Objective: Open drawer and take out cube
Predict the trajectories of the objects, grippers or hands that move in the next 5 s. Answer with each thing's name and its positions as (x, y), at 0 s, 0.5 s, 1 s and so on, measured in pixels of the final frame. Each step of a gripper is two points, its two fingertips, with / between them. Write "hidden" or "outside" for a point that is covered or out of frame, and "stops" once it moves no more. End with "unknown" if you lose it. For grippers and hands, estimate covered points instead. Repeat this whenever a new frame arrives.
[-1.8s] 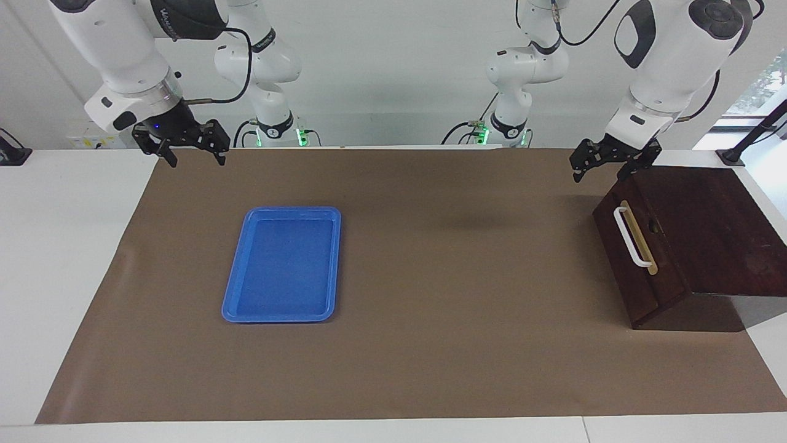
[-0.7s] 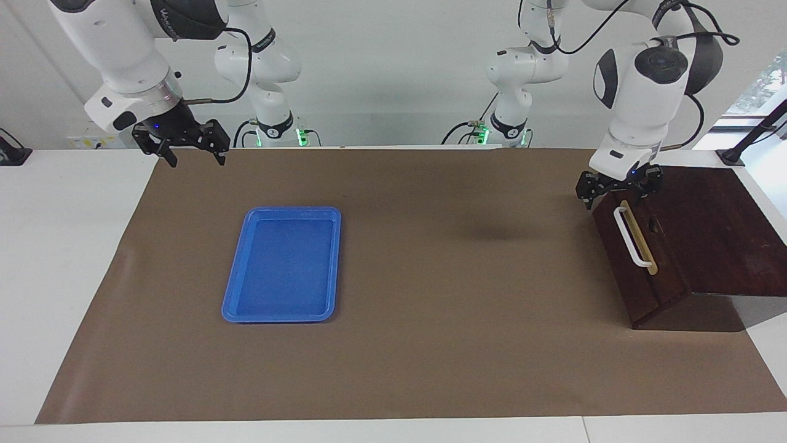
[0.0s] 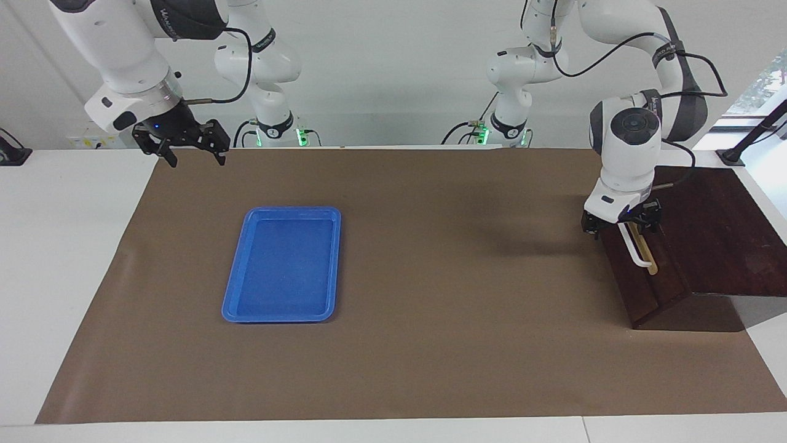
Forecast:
wooden drawer with white handle: (684, 240) (684, 240) (683, 240) (666, 240) (640, 240) (625, 240) stops
yellow cube: hidden hidden hidden hidden (624, 231) (609, 231) stops
robot's left gripper: (599, 236)/(640, 231) (600, 243)/(640, 237) (592, 245)/(631, 241) (577, 246)/(617, 244) (546, 244)/(584, 245) (536, 242)/(574, 244) (537, 235)/(576, 235) (554, 224)/(595, 218) (599, 229)/(626, 210) (626, 235)/(623, 203) (634, 235)/(623, 203)

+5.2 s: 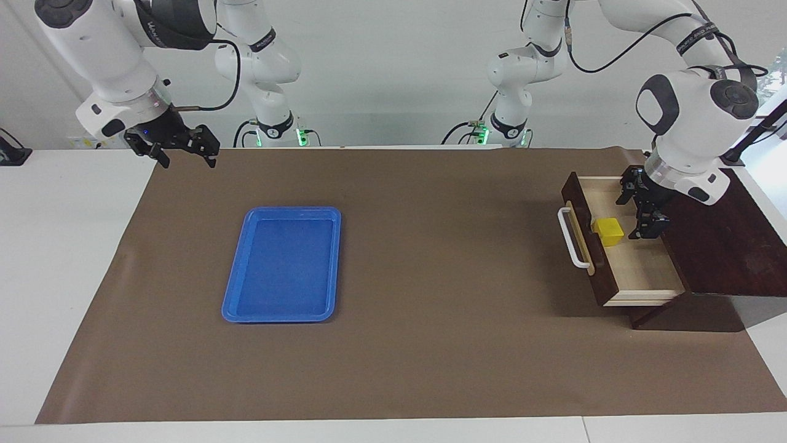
yellow cube: (607, 231) (607, 231) (607, 231) (607, 231) (598, 229) (550, 218) (486, 217) (478, 219) stops
robot's left gripper: (635, 236)/(622, 204) (631, 242)/(614, 211) (626, 244)/(610, 214) (619, 239)/(609, 220) (628, 237)/(618, 220) (591, 223)/(583, 204) (499, 224)/(493, 206) (491, 228)/(484, 209) stops
robot's right gripper: (168, 164)/(211, 164) (193, 169)/(234, 169) (198, 168)/(238, 170) (220, 169)/(252, 177) (267, 182)/(287, 198) (321, 186)/(333, 209) (375, 189)/(383, 216) (401, 192)/(411, 220) (436, 216)/(445, 247) (462, 212)/(473, 242) (465, 210)/(476, 240)

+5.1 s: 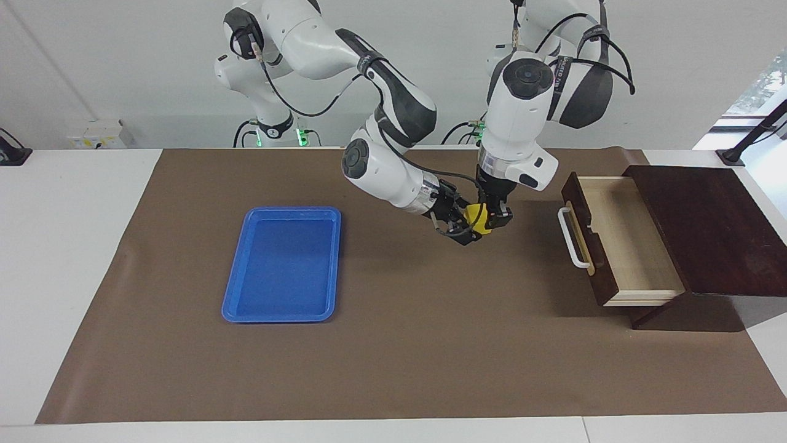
wooden drawer with white handle: (623, 240) (623, 240) (623, 240) (623, 240) (623, 240) (624, 240) (630, 240) (656, 240) (684, 240) stops
yellow cube: (477, 219) (477, 219) (476, 219) (476, 219) (458, 232) (384, 262) (310, 285) (309, 275) stops
robot's left gripper: (490, 227)/(483, 209) (490, 227)/(483, 209) (489, 227)/(482, 209) (491, 230)/(482, 206) (514, 244)/(502, 212) (566, 256)/(555, 224) (597, 255)/(587, 223) (630, 254)/(619, 223) (653, 251)/(643, 220) (651, 251)/(642, 220) (644, 235)/(638, 207)
robot's right gripper: (467, 208)/(478, 238) (469, 206)/(480, 236) (473, 218)/(479, 236) (473, 219)/(479, 237) (466, 225)/(471, 243) (386, 267)/(383, 290) (311, 281)/(308, 302) (312, 274)/(312, 292) stops

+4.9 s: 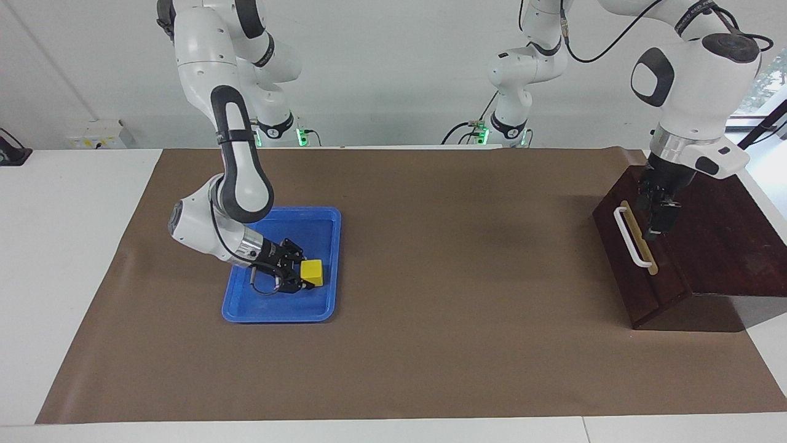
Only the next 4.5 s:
robot's left gripper: (650, 237)/(641, 208) (607, 220)/(627, 198) (569, 191)/(607, 183) (572, 185)/(611, 181) (586, 185)/(625, 179) (595, 185)/(633, 178) (603, 183)/(641, 176) (596, 193)/(634, 187) (591, 190)/(630, 184) (592, 182)/(631, 177)
robot's right gripper: (313, 269)/(312, 287) (312, 264)/(311, 289) (301, 246)/(302, 276) (265, 200)/(280, 222) (229, 175)/(263, 183) (190, 167)/(235, 165) (179, 154)/(224, 153) (177, 159)/(223, 158) stops

